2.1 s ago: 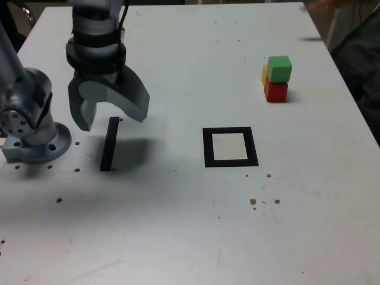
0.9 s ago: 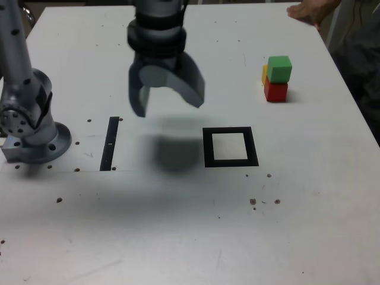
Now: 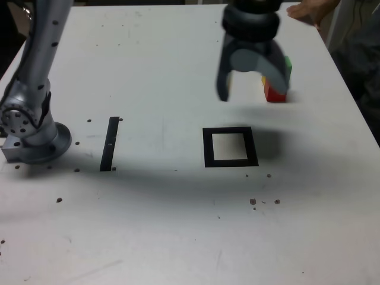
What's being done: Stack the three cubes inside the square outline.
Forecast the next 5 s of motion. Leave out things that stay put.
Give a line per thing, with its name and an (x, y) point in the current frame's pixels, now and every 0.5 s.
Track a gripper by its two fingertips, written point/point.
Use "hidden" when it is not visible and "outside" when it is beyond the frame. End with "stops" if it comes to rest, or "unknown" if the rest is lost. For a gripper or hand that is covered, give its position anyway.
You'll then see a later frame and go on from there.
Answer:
green cube: (279, 69) (279, 69) (279, 69) (278, 69) (255, 75) (227, 82) stops
gripper: (276, 106)/(226, 96) (313, 101)/(261, 93) (346, 88)/(292, 84) (356, 80)/(304, 79) (327, 83)/(279, 80) (313, 69)/(265, 66) (291, 90)/(247, 85) (295, 100)/(253, 94) (294, 101)/(260, 97) (284, 100)/(263, 98) (283, 101)/(264, 100)

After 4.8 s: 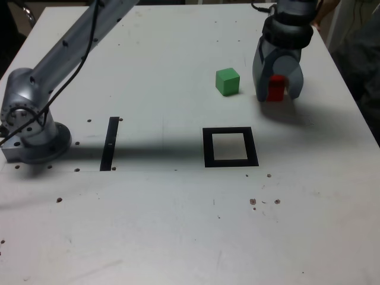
red cube: (274, 88) (275, 88) (254, 79) (239, 88) (234, 110) (231, 127) (231, 134) (233, 138) stops
gripper: (283, 101)/(264, 100) (284, 101)/(265, 99) (264, 88)/(244, 86) (247, 105)/(226, 102) (247, 128)/(225, 126) (243, 144)/(220, 142) (243, 149)/(221, 147) (269, 153)/(218, 148) (265, 139)/(214, 134) (284, 107)/(235, 101) (297, 90)/(252, 87)

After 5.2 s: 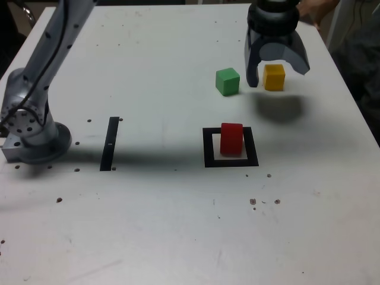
yellow cube: (274, 77) (274, 77) (274, 78) (273, 78) (271, 78) (261, 71) (244, 73) (230, 89) (230, 106) (232, 116) (233, 121)
gripper: (299, 83)/(255, 82) (298, 85)/(257, 83) (292, 93)/(259, 91) (277, 92)/(261, 91) (277, 92)/(261, 90) (270, 85)/(253, 84) (256, 88)/(236, 87) (242, 106)/(222, 104) (242, 123)/(222, 122) (245, 135)/(224, 134) (273, 138)/(219, 134)

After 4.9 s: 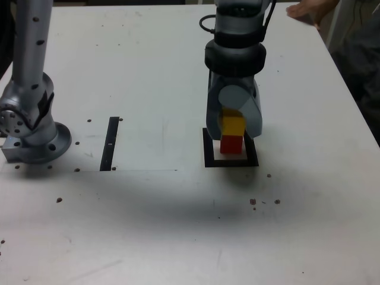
green cube: hidden hidden (227, 82) (227, 82) (227, 82) (227, 82) (227, 82) (227, 82) (226, 78) (225, 67) (226, 78)
gripper: (266, 138)/(221, 135) (270, 140)/(216, 136) (257, 108)/(204, 105) (231, 76)/(185, 77) (245, 74)/(203, 78) (246, 84)/(209, 88) (235, 88)/(212, 90) (230, 90)/(217, 91) (230, 87)/(217, 88) (232, 72)/(216, 73) (237, 82)/(219, 81)

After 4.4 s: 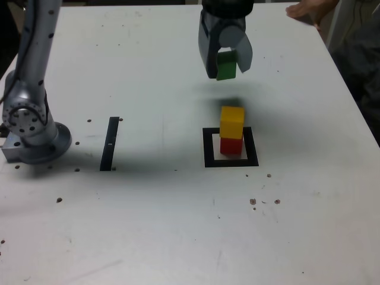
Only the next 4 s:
green cube: (225, 65) (226, 76) (227, 87) (228, 94) (229, 100) (230, 106) stops
gripper: (231, 75)/(216, 76) (234, 79)/(217, 78) (238, 95)/(219, 94) (238, 109)/(219, 106) (251, 116)/(222, 113) (270, 120)/(215, 112) (271, 113)/(214, 107) (231, 88)/(174, 86) (168, 95)/(112, 90)

